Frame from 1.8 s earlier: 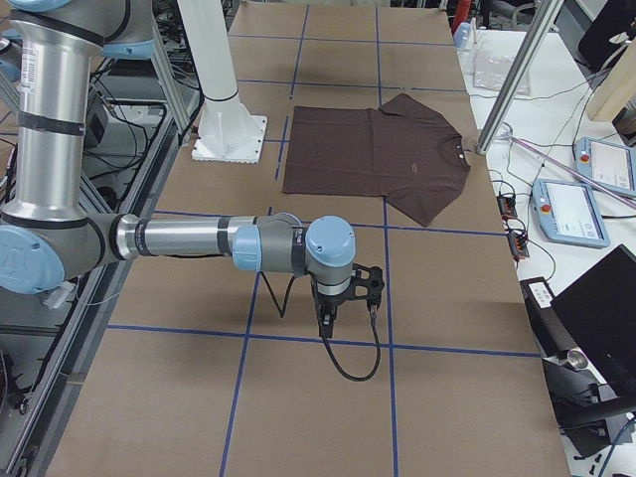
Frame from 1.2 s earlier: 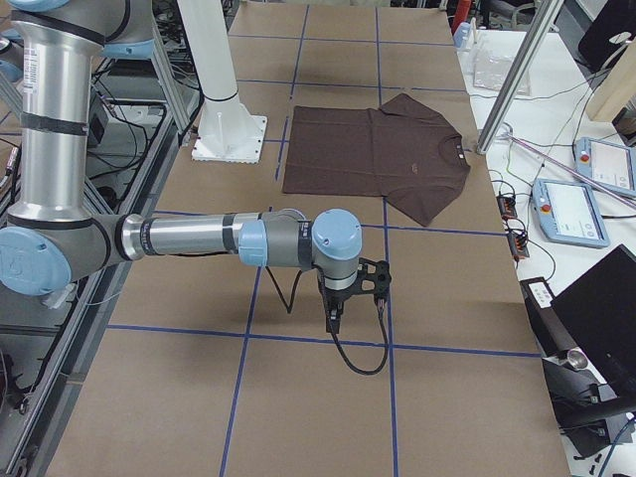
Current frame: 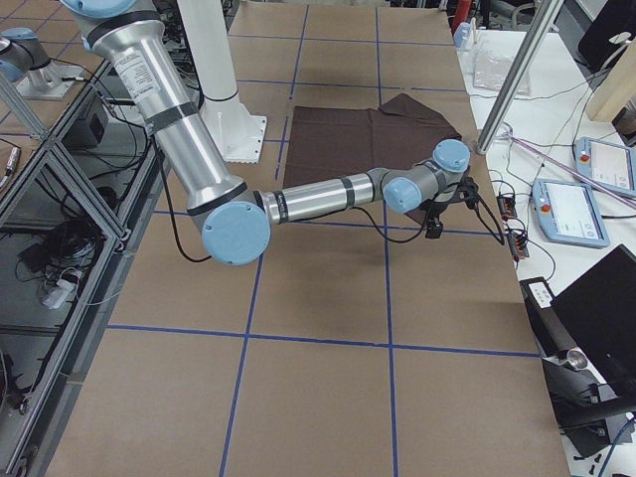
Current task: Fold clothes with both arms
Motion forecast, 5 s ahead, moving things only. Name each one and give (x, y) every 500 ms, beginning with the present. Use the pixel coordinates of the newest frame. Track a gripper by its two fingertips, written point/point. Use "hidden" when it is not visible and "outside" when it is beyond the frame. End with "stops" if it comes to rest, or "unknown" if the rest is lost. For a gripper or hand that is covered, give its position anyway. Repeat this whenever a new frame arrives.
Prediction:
robot's right gripper: (425, 210)/(431, 235) (423, 207)/(429, 229) (421, 204)/(427, 225) (422, 209)/(429, 229) (424, 212)/(430, 228) (427, 218)/(428, 220) (432, 203)/(433, 204) (432, 175)/(432, 176) (426, 161)/(426, 162) (426, 159)/(426, 160) (416, 151)/(420, 166)

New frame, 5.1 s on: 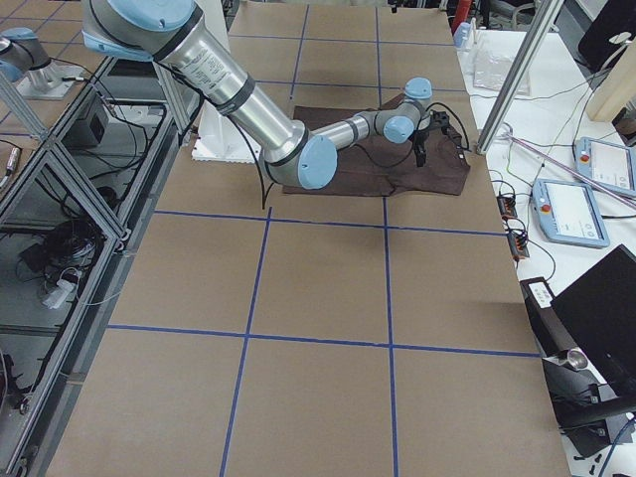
robot's left gripper: (401, 9)/(395, 18) (406, 44)/(405, 53) (413, 74)/(414, 83) (408, 87)/(410, 97) (405, 87)/(407, 97) (404, 88)/(406, 98) (404, 91)/(406, 99) (405, 95)/(406, 98) (406, 97)/(406, 97) (413, 98)/(413, 98) (417, 112)/(417, 112)
robot's right gripper: (414, 151)/(417, 168) (399, 149)/(399, 167) (383, 152)/(382, 171) stops

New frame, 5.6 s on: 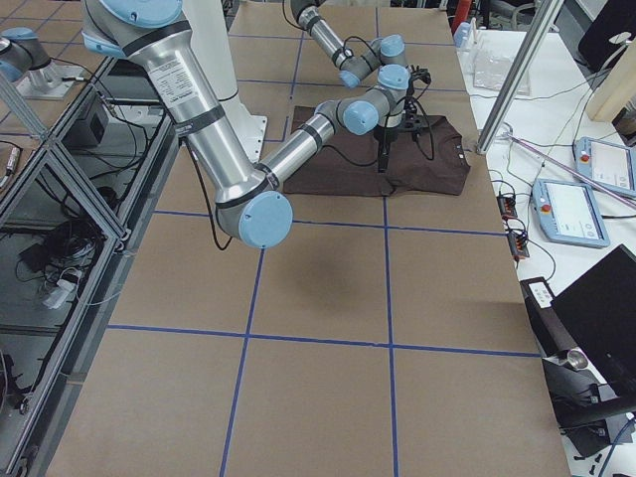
robot's left gripper: (412, 126)/(412, 126) (408, 121)/(412, 127) (385, 102)/(388, 109) (369, 78)/(369, 86) (369, 77)/(368, 84) (369, 77)/(369, 84) (370, 77)/(369, 84) (371, 76)/(370, 84) (367, 77)/(367, 84) (328, 84)/(333, 91) (303, 101)/(310, 110)
robot's right gripper: (382, 152)/(381, 172) (381, 153)/(380, 172) (358, 157)/(355, 177) (317, 170)/(311, 190) (297, 177)/(290, 196) (292, 179)/(285, 198) (289, 182)/(284, 196) (286, 187)/(285, 188) (287, 180)/(287, 180) (292, 170)/(292, 170) (296, 167)/(296, 168)

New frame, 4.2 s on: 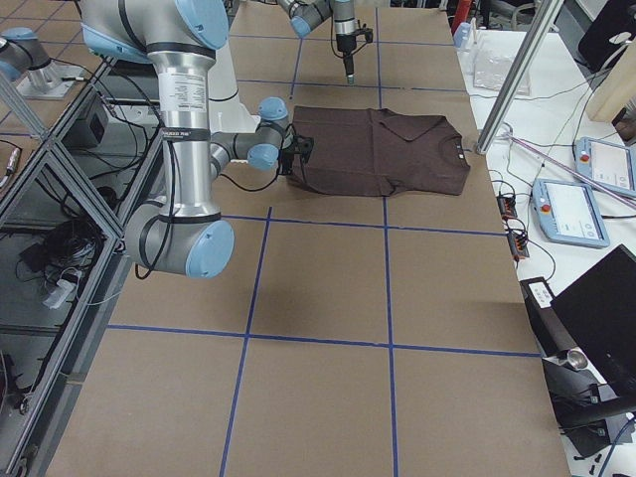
dark brown T-shirt: (376, 152) (377, 152) (378, 152) (379, 152) (379, 152) (379, 152) (379, 152) (379, 152) (378, 151) (370, 149) (355, 147)
robot's left gripper: (352, 78)/(353, 85) (310, 94)/(317, 102) (302, 103)/(309, 112) (299, 104)/(306, 113) (296, 103)/(303, 113) (295, 105)/(301, 114) (295, 107)/(300, 113) (296, 109)/(297, 110) (295, 107)/(296, 107) (290, 100)/(290, 100) (261, 79)/(261, 80)
robot's right gripper: (289, 175)/(289, 175) (294, 167)/(294, 168) (296, 167)/(296, 167) (298, 166)/(297, 166) (298, 165)/(298, 166) (298, 165)/(298, 165) (298, 165)/(298, 166) (298, 166)/(298, 166) (297, 164)/(297, 164) (285, 157)/(285, 157) (257, 149)/(257, 150)

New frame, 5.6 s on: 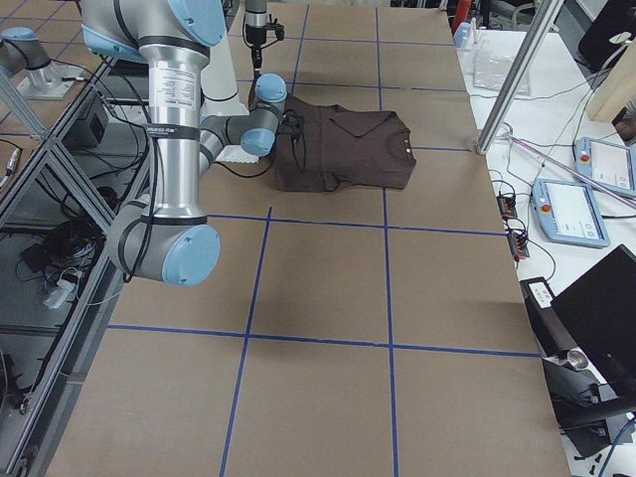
dark brown T-shirt: (337, 145) (345, 146) (357, 147) (362, 147) (365, 146) (368, 146) stops
robot's left gripper: (258, 78)/(258, 79) (297, 76)/(297, 76) (330, 82)/(330, 82) (364, 82)/(364, 82) (376, 89)/(376, 90) (381, 92)/(381, 93) (389, 95)/(389, 95) (393, 96)/(393, 96) (393, 95)/(395, 98) (391, 89)/(397, 98) (391, 88)/(397, 97)
robot's right gripper: (269, 147)/(269, 148) (312, 154)/(312, 155) (356, 159)/(356, 159) (383, 162)/(383, 162) (391, 170)/(391, 170) (399, 172)/(399, 172) (408, 172)/(407, 173) (411, 172)/(411, 172) (412, 168)/(409, 174) (407, 160)/(398, 179) (364, 172)/(355, 191)

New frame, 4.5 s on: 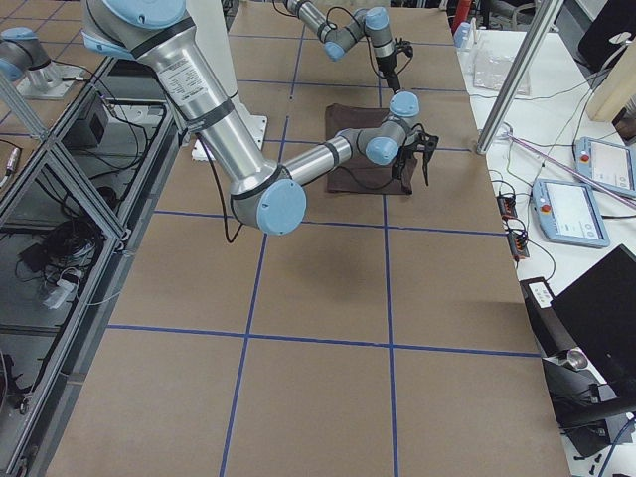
dark brown T-shirt: (370, 149) (370, 149) (370, 149) (368, 149) (357, 150) (335, 156) (316, 160) stops
robot's left gripper: (391, 89)/(397, 98) (391, 88)/(397, 97) (391, 88)/(397, 97) (390, 88)/(396, 97) (390, 88)/(396, 97) (390, 87)/(396, 97) (386, 89)/(391, 97) (342, 96)/(351, 103) (318, 108)/(328, 116) (318, 110)/(327, 116) (322, 113)/(324, 115)
robot's right gripper: (406, 159)/(397, 179) (362, 172)/(354, 192) (343, 178)/(335, 197) (338, 184)/(335, 191) (316, 181)/(316, 182) (265, 169)/(265, 170) (252, 158)/(250, 164) (286, 141)/(279, 163) (300, 137)/(293, 158) stops

